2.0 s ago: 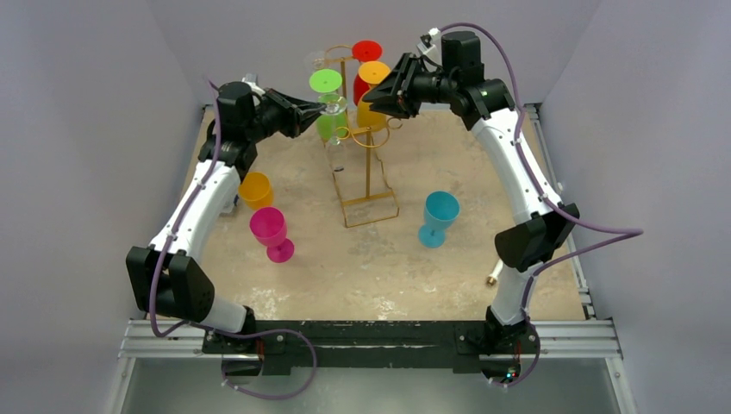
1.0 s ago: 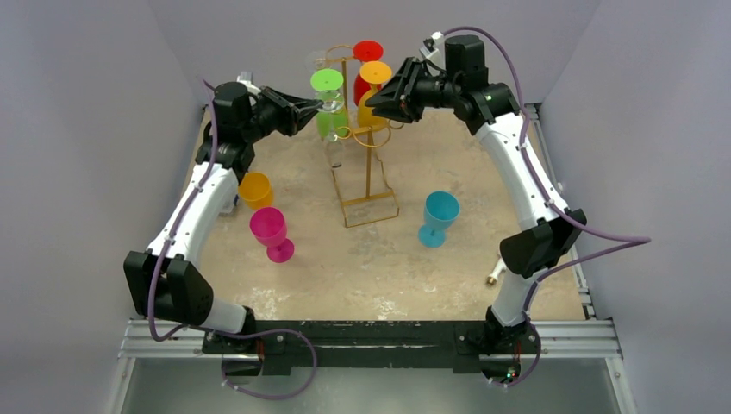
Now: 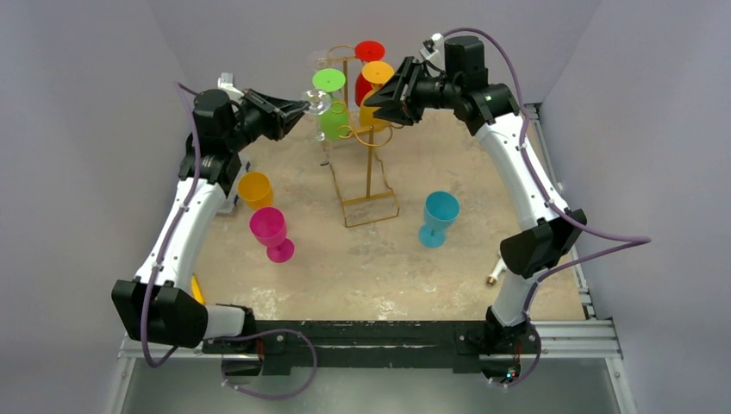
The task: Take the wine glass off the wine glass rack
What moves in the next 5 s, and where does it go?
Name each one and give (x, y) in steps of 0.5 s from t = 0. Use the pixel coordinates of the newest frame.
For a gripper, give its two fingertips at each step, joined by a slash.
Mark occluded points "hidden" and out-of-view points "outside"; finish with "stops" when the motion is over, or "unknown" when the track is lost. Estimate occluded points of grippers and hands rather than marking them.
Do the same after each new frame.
clear wine glass: (321, 134) (313, 137) (308, 140) (307, 141) (304, 140) (301, 137) (299, 132) (300, 128) (300, 123) (298, 117) (297, 113)
robot's left gripper: (307, 105)/(307, 104) (297, 111)/(297, 109) (295, 120)/(296, 118) (297, 132)/(298, 131) (294, 137)/(294, 137) (292, 141)/(293, 142) (291, 138)/(292, 139) (291, 135)/(292, 136) (294, 133)/(294, 134) (295, 136)/(295, 136) (282, 131)/(296, 142)
robot's right gripper: (365, 104)/(373, 114) (366, 99)/(374, 110) (367, 98)/(376, 112) (364, 104)/(373, 121) (340, 114)/(353, 135) (310, 131)/(326, 155) (295, 129)/(308, 152) (291, 124)/(300, 142) (284, 134)/(286, 140) stops

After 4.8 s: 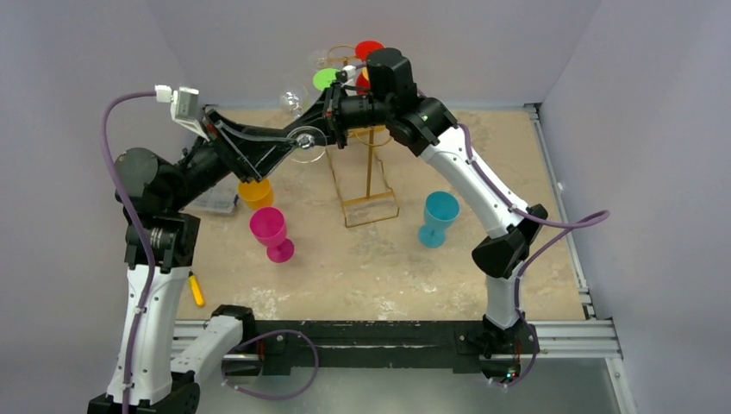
clear wine glass: (297, 114) (296, 111) (298, 108) (301, 109) (307, 102) (312, 91) (303, 95) (291, 107) (289, 111) (289, 118) (290, 120)
robot's left gripper: (287, 132)/(295, 139) (279, 129)/(296, 139) (267, 111)/(286, 115) (267, 108)/(286, 100) (265, 106)/(278, 90) (273, 103)/(282, 83) (281, 85)/(283, 67) (286, 79)/(286, 67) (285, 81)/(284, 70) (279, 81)/(276, 68) (280, 83)/(276, 70)
robot's right gripper: (284, 134)/(285, 137) (284, 135)/(285, 137) (286, 137)/(287, 139) (293, 145)/(295, 147) (301, 146)/(302, 147) (308, 136)/(309, 136) (301, 145)/(302, 144) (291, 155)/(292, 155) (293, 158)/(294, 158) (295, 166)/(295, 166) (296, 167)/(296, 167)

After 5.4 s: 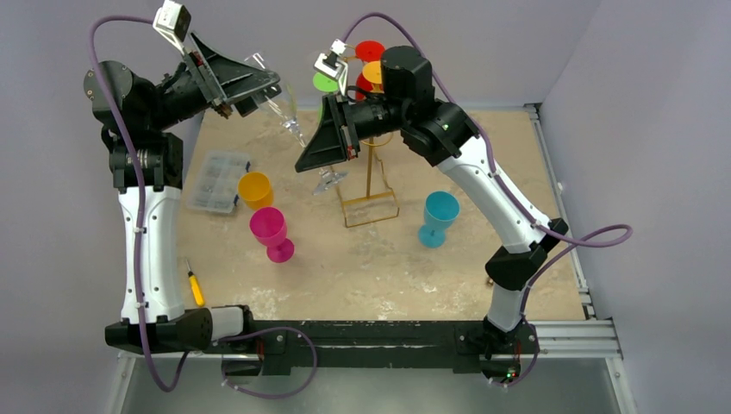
clear wine glass: (290, 120) (290, 120) (288, 121) (288, 123) (285, 137) (283, 148) (281, 160) (286, 173) (295, 181) (301, 175) (308, 174)
robot's left gripper: (280, 86)/(277, 74) (281, 86)/(278, 77) (281, 86)/(278, 77) (280, 89)/(279, 81) (270, 101)/(277, 96) (267, 115)/(280, 111) (261, 133)/(278, 131) (264, 134)/(285, 136) (287, 157)/(308, 164) (290, 153)/(311, 161) (299, 153)/(319, 163)
robot's right gripper: (295, 167)/(296, 167) (295, 167)/(296, 167) (295, 169)/(297, 166) (297, 168)/(300, 161) (302, 154)/(313, 148) (314, 140)/(326, 133) (317, 138)/(329, 131) stops

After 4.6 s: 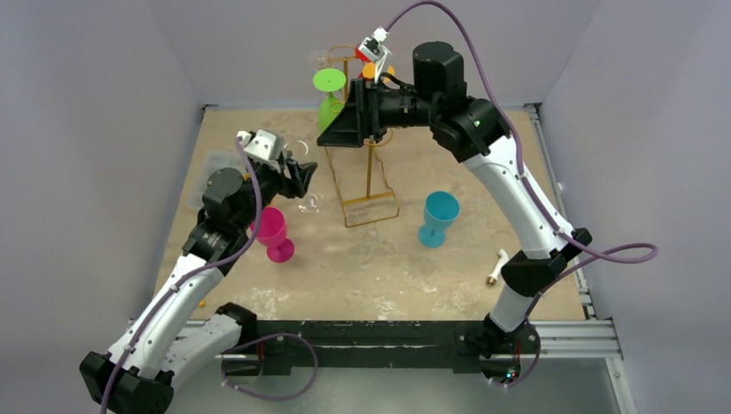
clear wine glass: (303, 173) (311, 175) (310, 186) (311, 192) (313, 200) (315, 205) (316, 208) stops
robot's left gripper: (293, 153)/(314, 162) (300, 155)/(320, 165) (300, 169)/(319, 177) (301, 175)/(320, 183) (305, 181)/(323, 189) (309, 187)/(326, 196) (309, 191)/(326, 200) (305, 189)/(331, 204) (301, 190)/(329, 207) (290, 175)/(321, 196) (240, 144)/(282, 151)
robot's right gripper: (318, 140)/(331, 134) (320, 139)/(333, 134) (321, 140)/(334, 135) (321, 140)/(334, 135) (323, 141)/(336, 137) (323, 141)/(336, 136) (324, 140)/(337, 136) (324, 140)/(337, 136) (323, 140)/(337, 136) (322, 141)/(340, 136) (330, 133)/(351, 127)

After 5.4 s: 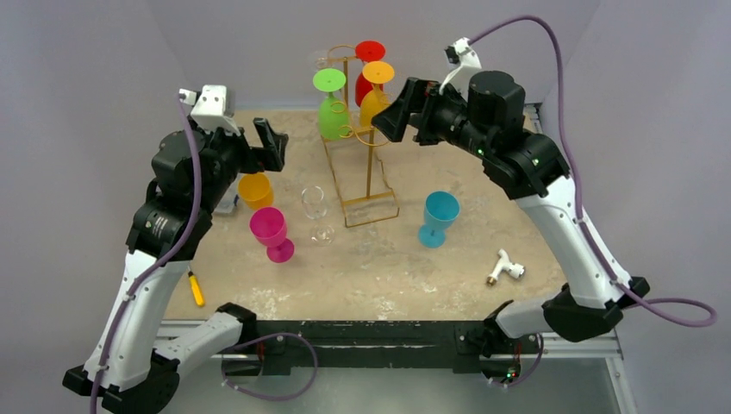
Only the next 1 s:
robot's left gripper: (242, 132)/(285, 135) (236, 137)/(279, 137) (222, 140)/(266, 136)
robot's right gripper: (374, 118)/(409, 118) (415, 151)/(453, 155) (454, 181)/(491, 188)

